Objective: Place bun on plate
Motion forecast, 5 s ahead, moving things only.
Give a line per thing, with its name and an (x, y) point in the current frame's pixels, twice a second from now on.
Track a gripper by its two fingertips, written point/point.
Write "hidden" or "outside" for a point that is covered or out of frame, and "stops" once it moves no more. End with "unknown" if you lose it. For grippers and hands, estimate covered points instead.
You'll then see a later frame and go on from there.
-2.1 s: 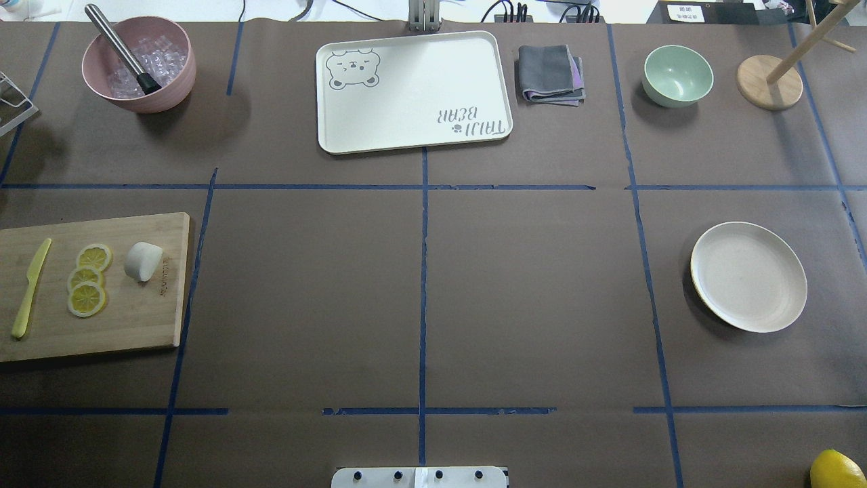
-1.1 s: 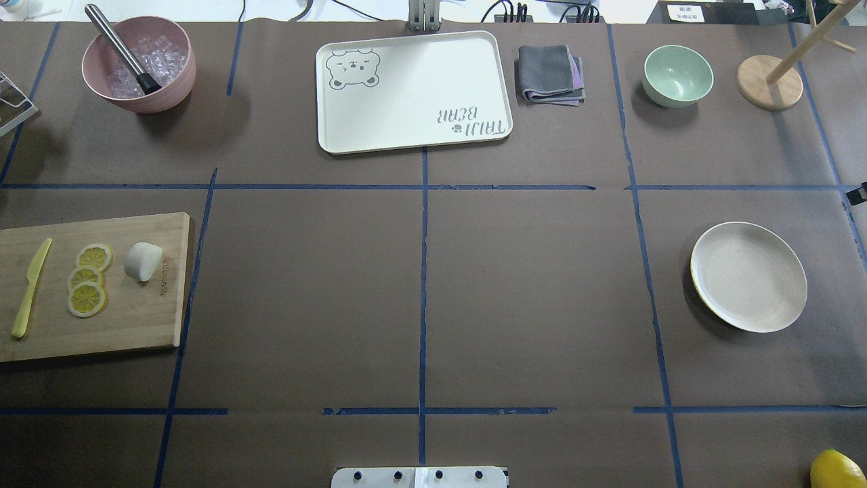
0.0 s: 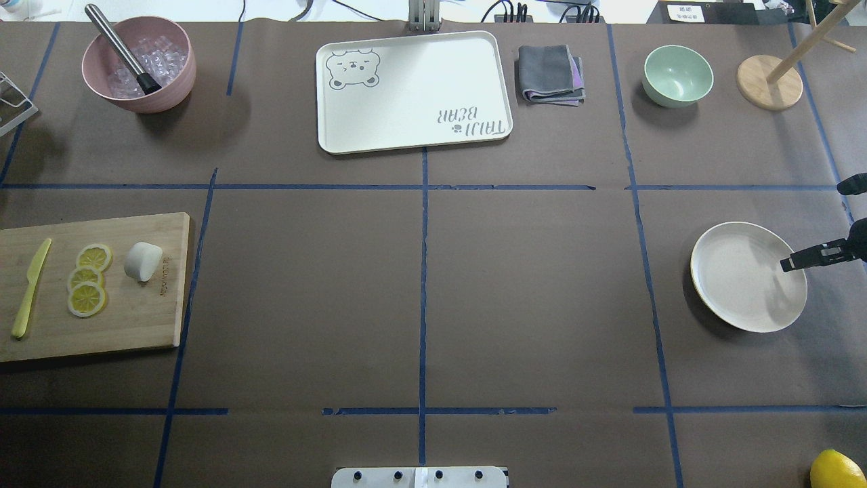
round white plate: (748, 277) (749, 278) (717, 263) (615, 222) (498, 209) (442, 245) (418, 262) stops
robot's right gripper: (782, 266)/(815, 260) (789, 267)/(792, 266) (766, 255)/(768, 254) (666, 195)/(668, 195) (538, 200)/(540, 200) (477, 244)/(479, 244) (465, 265)/(474, 266) (485, 229)/(529, 233) (615, 153)/(663, 149) (780, 122)/(828, 106) outside

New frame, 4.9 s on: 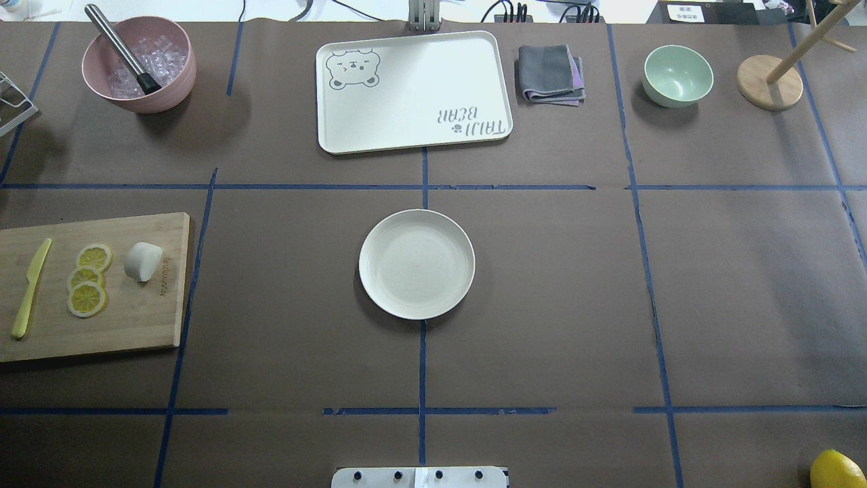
white bun: (144, 262) (144, 262) (144, 262) (144, 262) (144, 262) (144, 262) (144, 262) (145, 262) (177, 251) (267, 233) (394, 251)
robot's left gripper: outside outside outside outside/(28, 195) (90, 233)/(137, 245) (108, 254)/(153, 267) (122, 253)/(164, 265) (143, 257)/(157, 262) (167, 244)/(179, 247) (268, 228)/(281, 228) (387, 249)/(401, 248)

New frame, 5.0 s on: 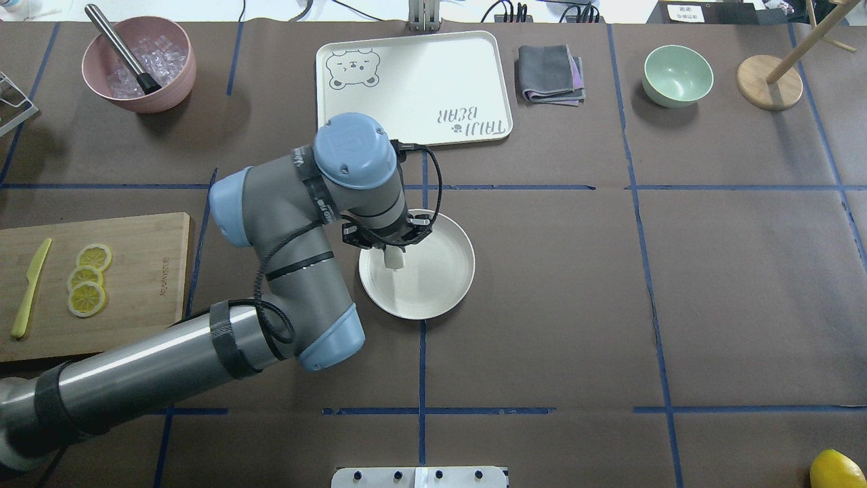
white bun: (394, 251) (413, 271) stops
robot's left gripper: (387, 249)/(401, 248) (407, 269)/(424, 268) (387, 260)/(436, 257) (297, 226)/(347, 229) (90, 169)/(138, 182) outside outside outside stops

